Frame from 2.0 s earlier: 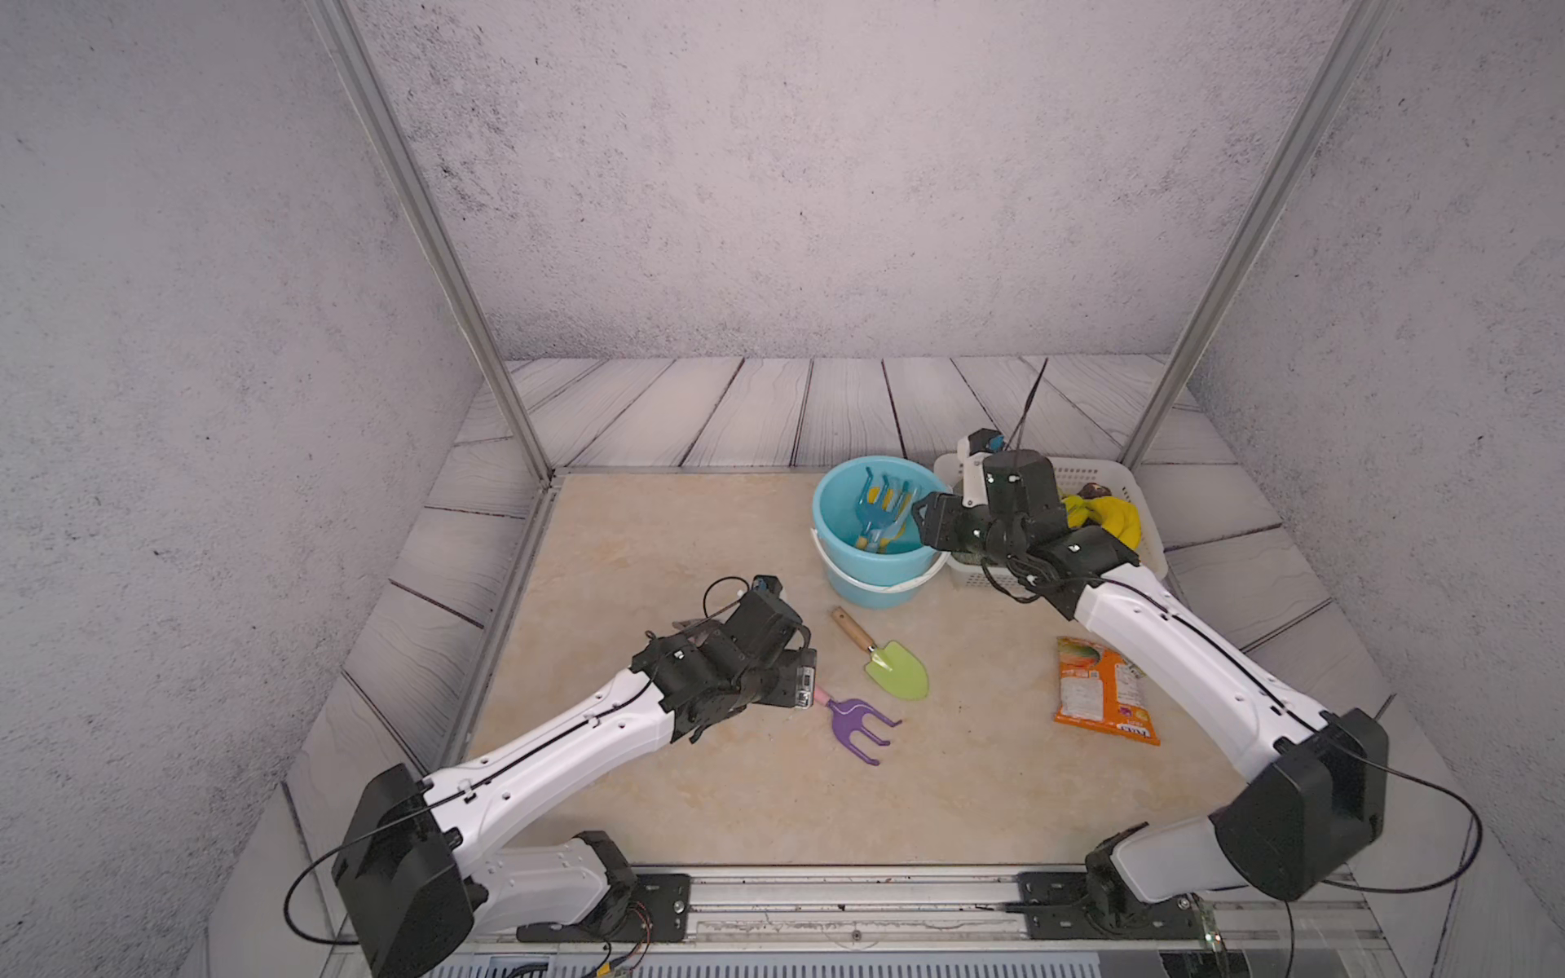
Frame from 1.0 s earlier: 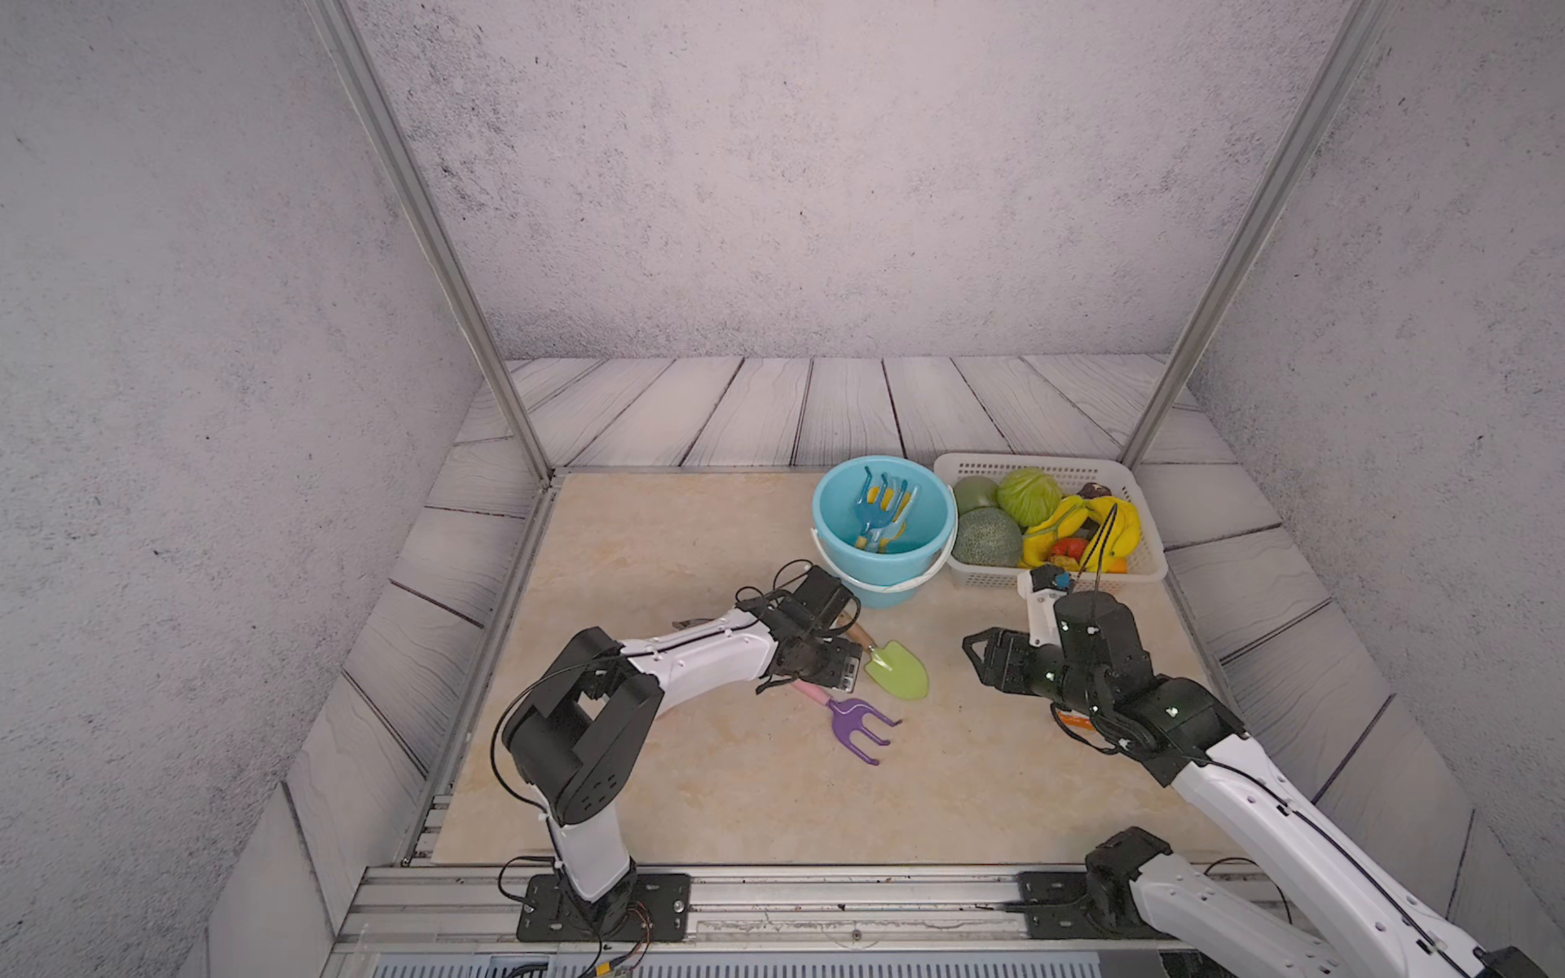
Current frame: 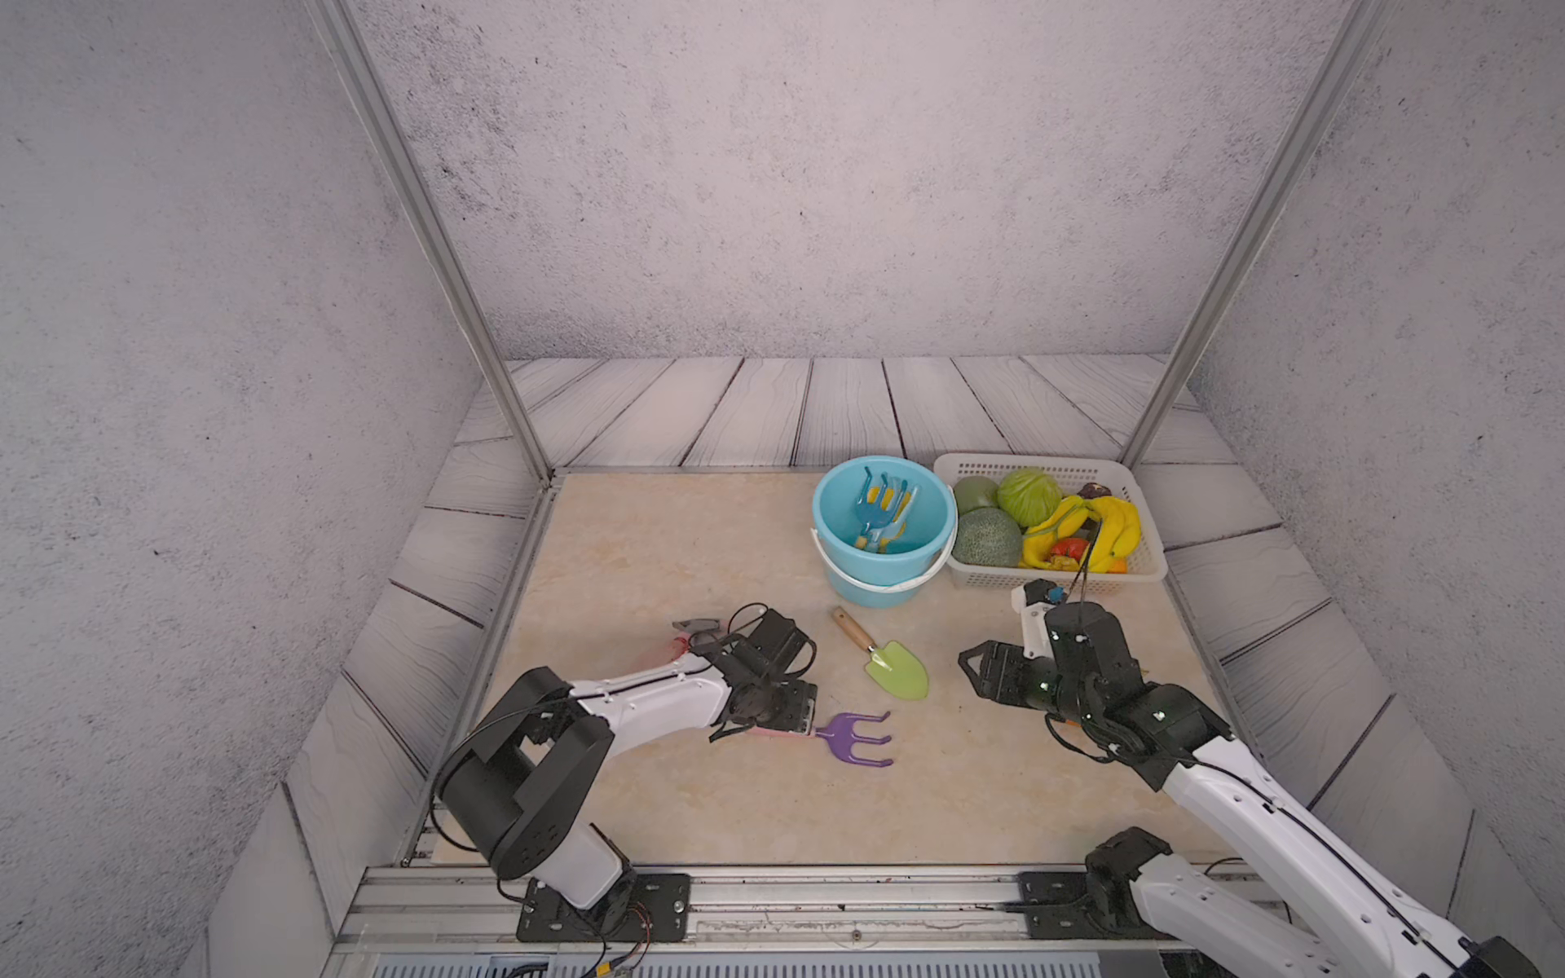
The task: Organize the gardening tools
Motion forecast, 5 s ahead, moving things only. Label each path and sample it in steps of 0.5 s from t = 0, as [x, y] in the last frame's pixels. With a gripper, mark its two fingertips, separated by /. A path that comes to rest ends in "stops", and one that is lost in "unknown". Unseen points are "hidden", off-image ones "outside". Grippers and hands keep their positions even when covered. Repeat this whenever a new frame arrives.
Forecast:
purple hand rake with pink handle: [834, 736] [836, 741] [836, 746] [839, 748] [839, 697] [839, 645] [839, 594] [849, 584] [849, 584] [884, 543] [909, 480]
robot's left gripper: [771, 709]/[813, 716] [774, 734]/[818, 743] [765, 742]/[806, 760] [772, 756]/[805, 777] [787, 759]/[800, 768] [788, 710]/[803, 716] [815, 648]/[831, 654] [831, 632]/[846, 638] [831, 631]/[850, 639] [761, 630]/[813, 644] [712, 668]/[768, 676]
robot's right gripper: [960, 658]/[992, 665] [952, 661]/[984, 668] [951, 662]/[982, 668] [950, 661]/[981, 668] [950, 661]/[981, 668] [919, 653]/[946, 659] [848, 609]/[868, 611] [828, 591]/[839, 592] [830, 587]/[834, 588] [877, 531]/[883, 532] [893, 446]/[901, 447]

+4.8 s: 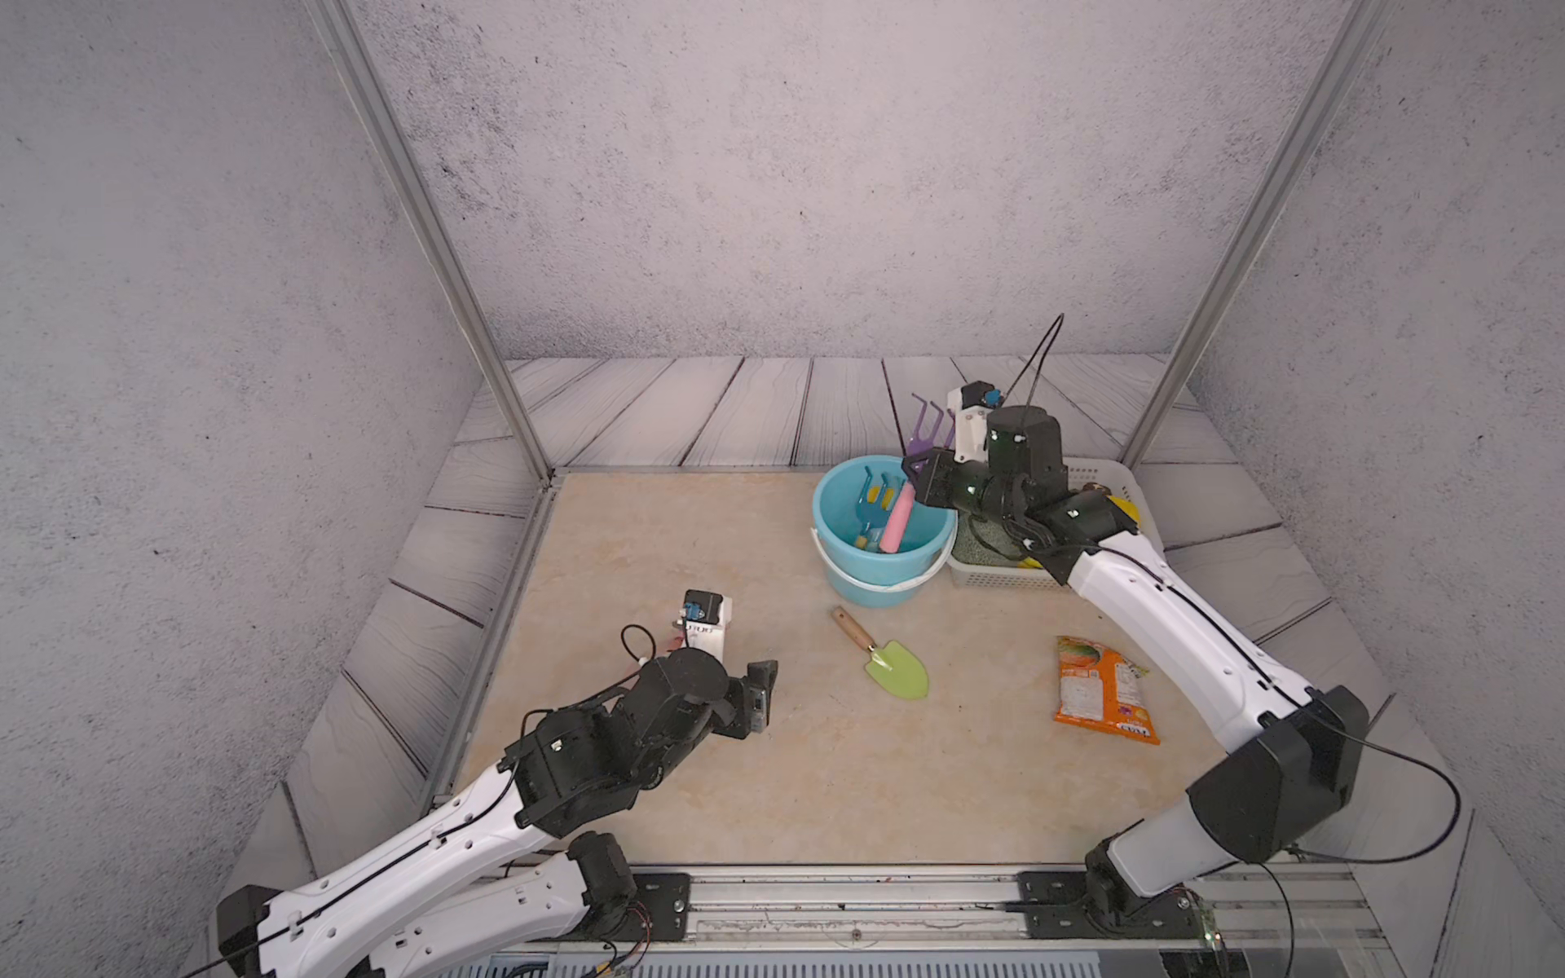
purple hand rake with pink handle: [915, 474] [900, 490] [886, 505] stops
robot's left gripper: [719, 657]/[775, 667] [712, 678]/[768, 685] [724, 682]/[779, 688] [736, 676]/[791, 681] [753, 669]/[807, 675] [751, 677]/[805, 681] stops
robot's right gripper: [901, 464]/[908, 465] [875, 470]/[882, 471] [863, 481]/[886, 485] [895, 496]/[929, 502] [899, 610]/[932, 615] [862, 601]/[893, 603] [847, 603]/[876, 602] [844, 630]/[874, 624] [846, 615]/[878, 608] [856, 620]/[890, 612] [856, 645]/[888, 637]

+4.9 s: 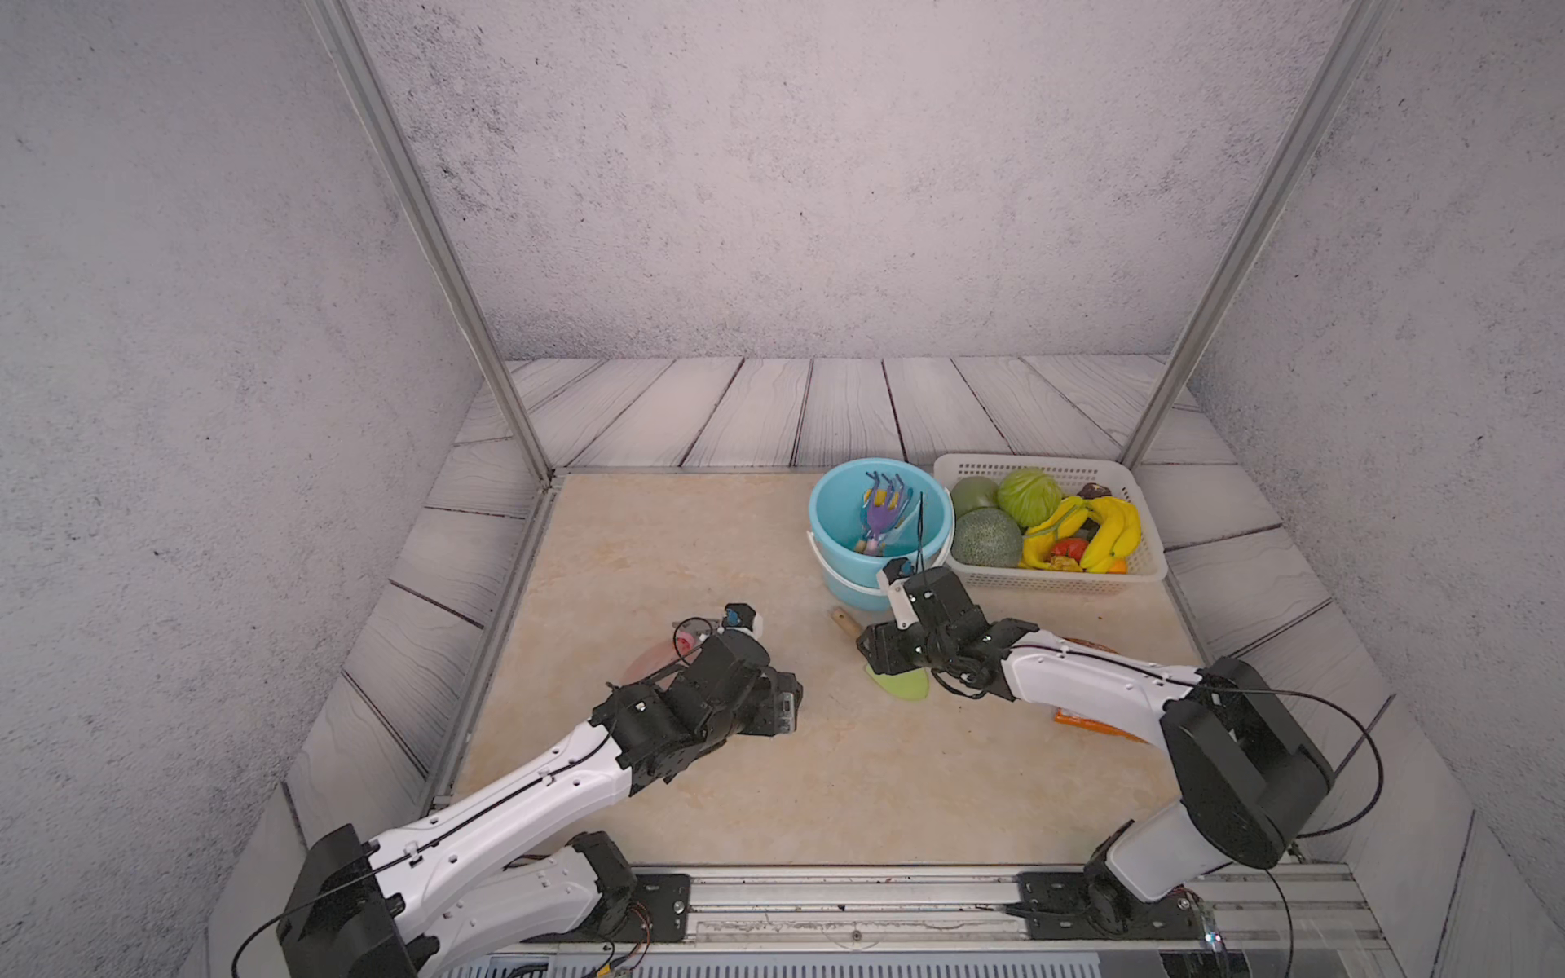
green trowel with wooden handle: [885, 658] [885, 660] [878, 678] [871, 697] [871, 695] [870, 695] [868, 697] [866, 697] [862, 678] [866, 637] [863, 601]
robot's left gripper: [748, 689]/[800, 691] [747, 689]/[799, 691] [742, 690]/[795, 692] [741, 689]/[794, 691] [788, 673]/[842, 681] [824, 666]/[872, 679] [813, 701]/[857, 714] [822, 720]/[855, 736] [830, 729]/[844, 736] [834, 680]/[850, 686] [840, 661]/[856, 668]
robot's right gripper: [858, 643]/[891, 636] [843, 632]/[875, 622] [831, 642]/[860, 633] [824, 691]/[850, 678] [880, 667]/[914, 655] [927, 687]/[962, 677] [927, 695]/[962, 686] [923, 693]/[958, 685] [927, 690]/[962, 684] [890, 678]/[923, 675] [842, 631]/[865, 631]

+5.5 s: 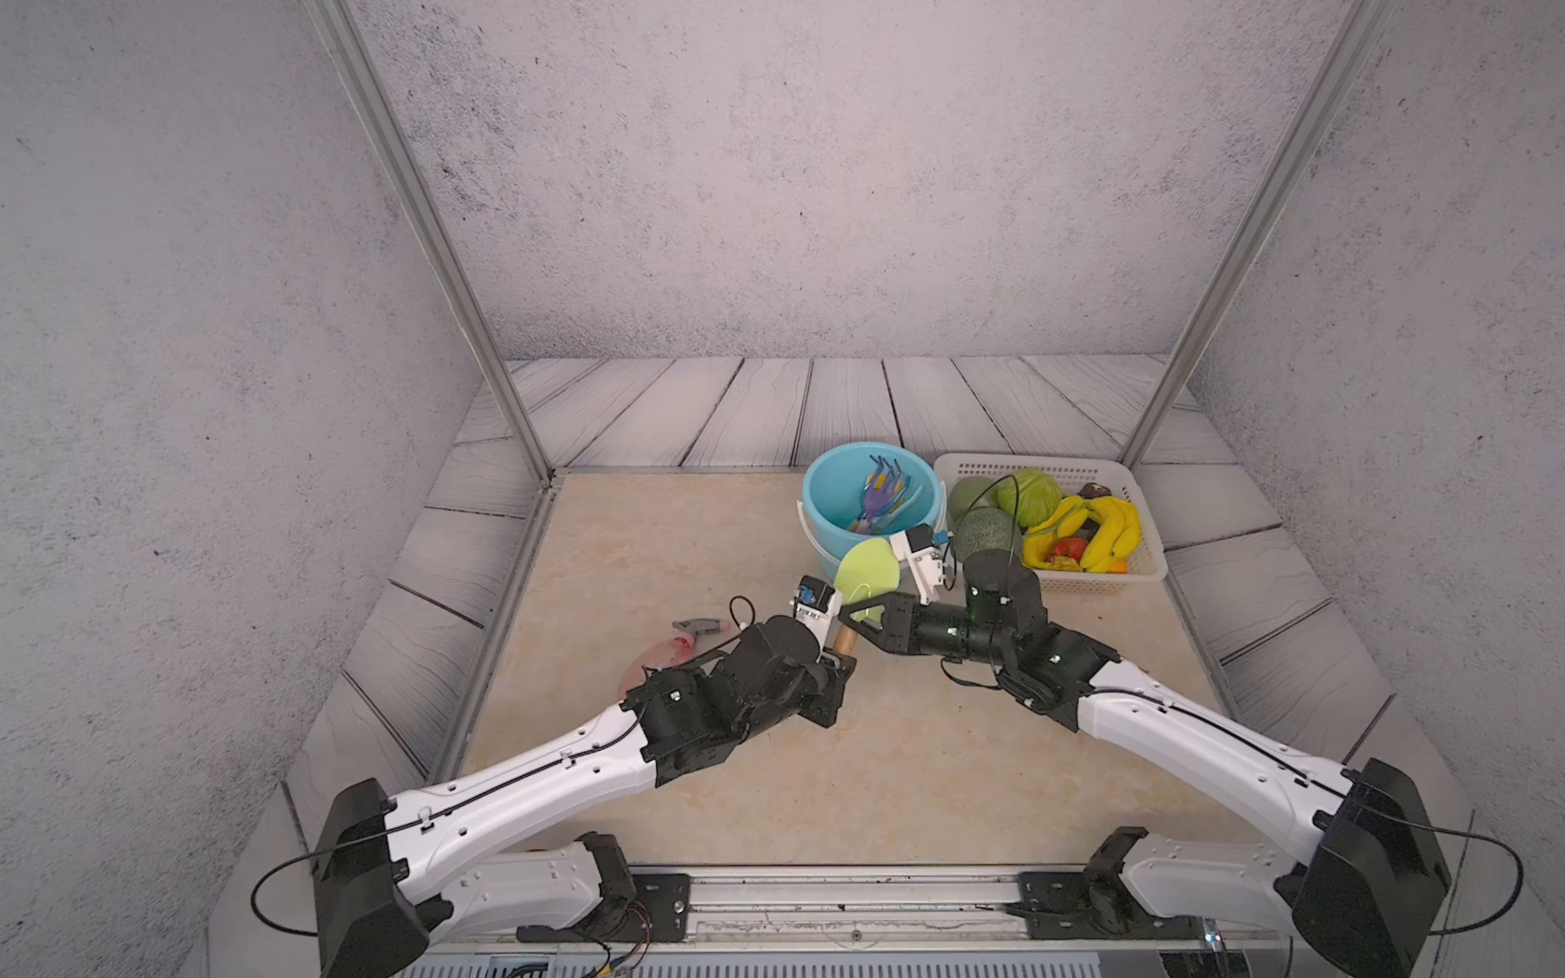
green trowel with wooden handle: [863, 587] [885, 529] [894, 473] [884, 453] [864, 484] [846, 505] stops
robot's left gripper: [837, 656]/[853, 663] [778, 643]/[829, 657] [712, 658]/[768, 662] [698, 668]/[754, 667] [701, 670]/[756, 668] [699, 671]/[755, 668] [711, 668]/[769, 666] [694, 637]/[745, 633] [675, 614]/[713, 610] [662, 621]/[699, 618] [669, 634]/[702, 631]
robot's right gripper: [839, 615]/[845, 616] [856, 563]/[865, 563] [885, 477]/[896, 479] [869, 462]/[880, 463] [854, 484]/[874, 485] [867, 495]/[895, 496] [907, 564]/[941, 567] [926, 633]/[961, 638] [929, 668]/[962, 675] stops

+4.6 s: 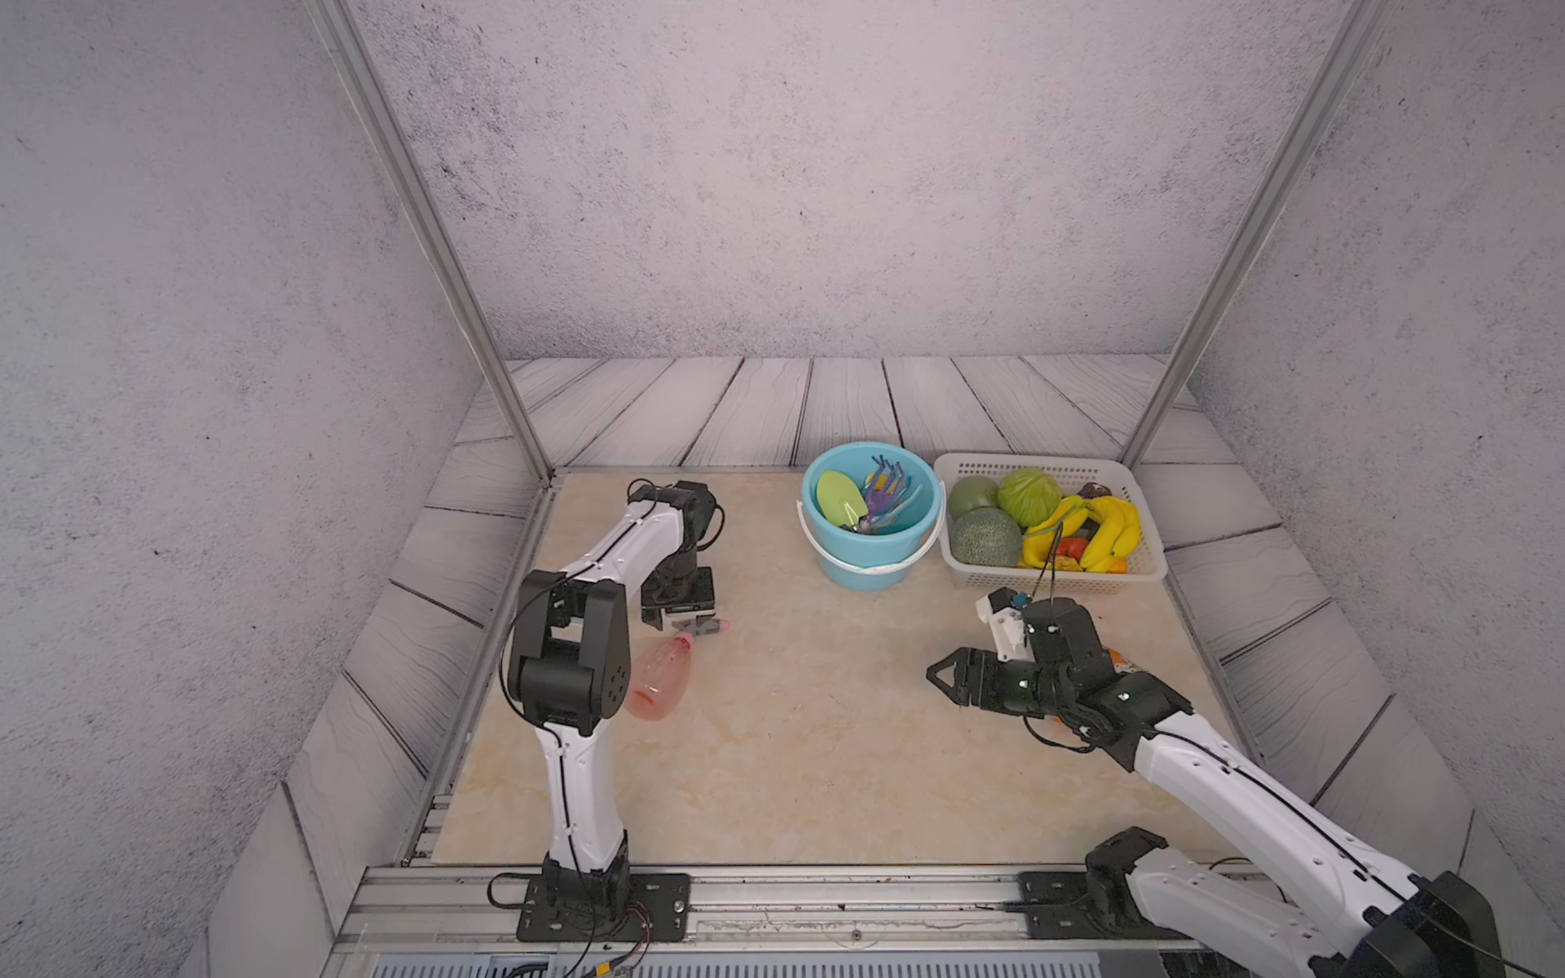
pink spray bottle: [665, 667] [665, 670] [667, 676] [681, 679] [707, 648] [751, 680] [778, 687] [784, 687] [785, 684] [796, 658] [791, 610]
robot's left gripper: [663, 627]/[701, 624] [670, 634]/[702, 632] [672, 646]/[703, 644] [684, 654]/[703, 654] [709, 604]/[730, 605] [758, 625]/[779, 629] [790, 629]/[811, 636] [804, 633]/[825, 643] [804, 631]/[825, 641] [757, 625]/[798, 638] [693, 655]/[740, 660]
robot's right gripper: [928, 674]/[959, 681] [926, 673]/[957, 682] [924, 673]/[954, 682] [923, 673]/[953, 682] [920, 644]/[949, 649] [890, 611]/[918, 611] [836, 622]/[863, 614] [821, 624]/[843, 617] [816, 625]/[822, 623] [814, 606]/[822, 603] [798, 546]/[807, 543]

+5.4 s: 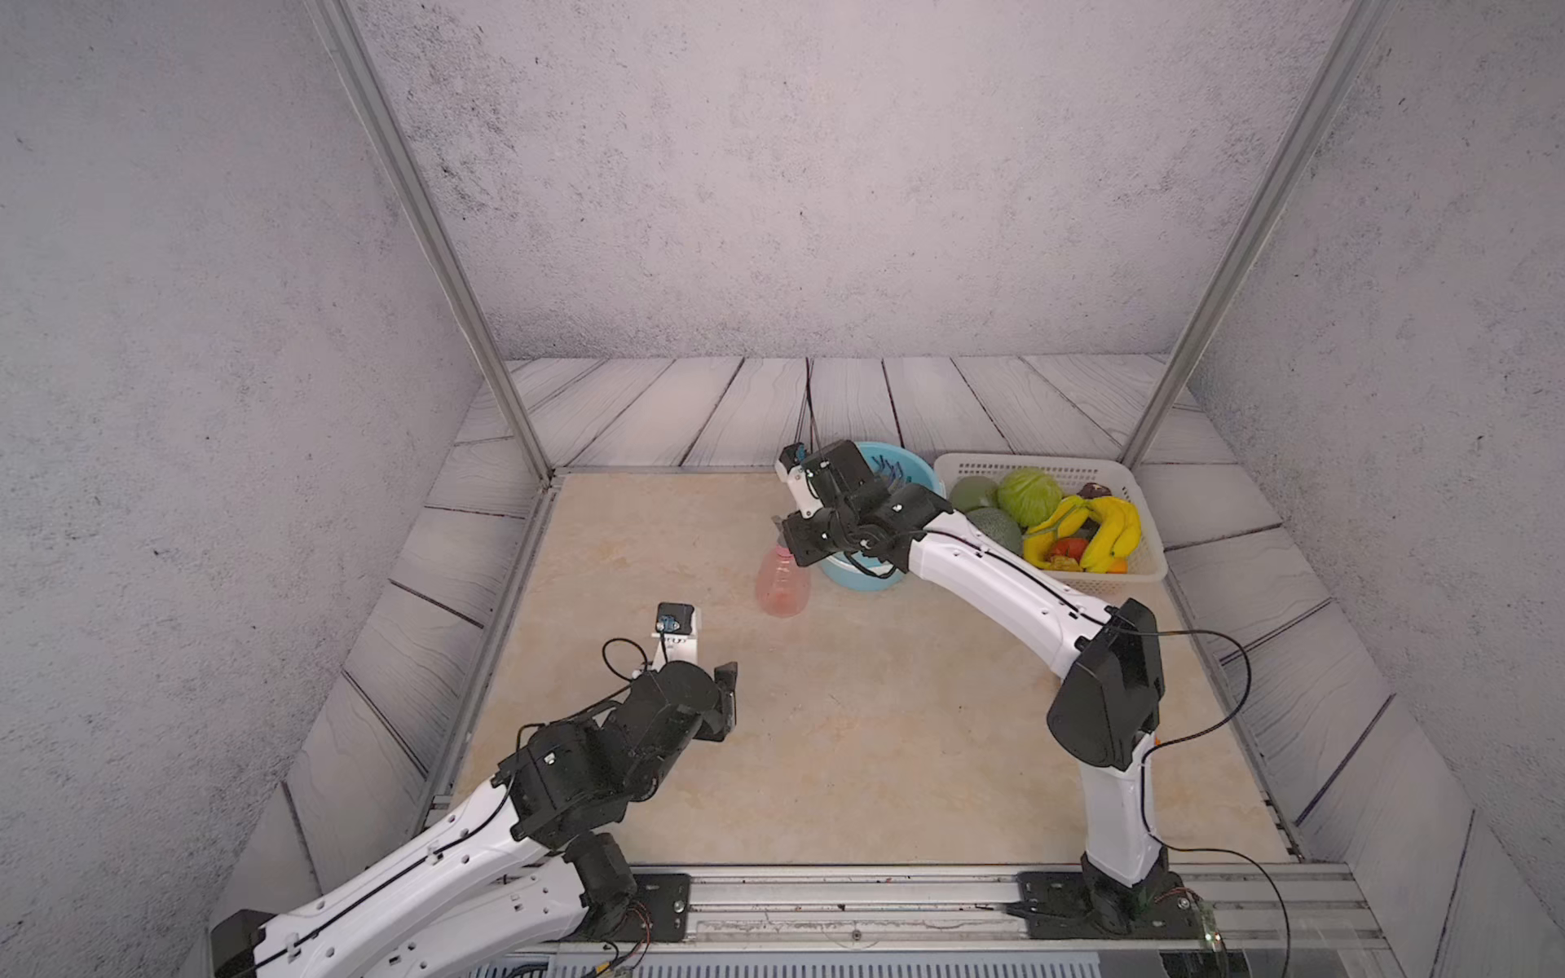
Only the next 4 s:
robot's left gripper: [688, 664]/[735, 668] [686, 666]/[733, 670] [684, 667]/[731, 671] [683, 667]/[735, 671] [682, 642]/[741, 640] [645, 587]/[718, 578] [592, 609]/[652, 604] stops
robot's right gripper: [784, 536]/[793, 532] [773, 544]/[782, 539] [767, 553]/[784, 543] [765, 560]/[796, 542] [822, 549]/[869, 527] [963, 542]/[1024, 537] [1057, 581]/[1129, 589] [1032, 600]/[1098, 606] [1038, 590]/[1102, 601]

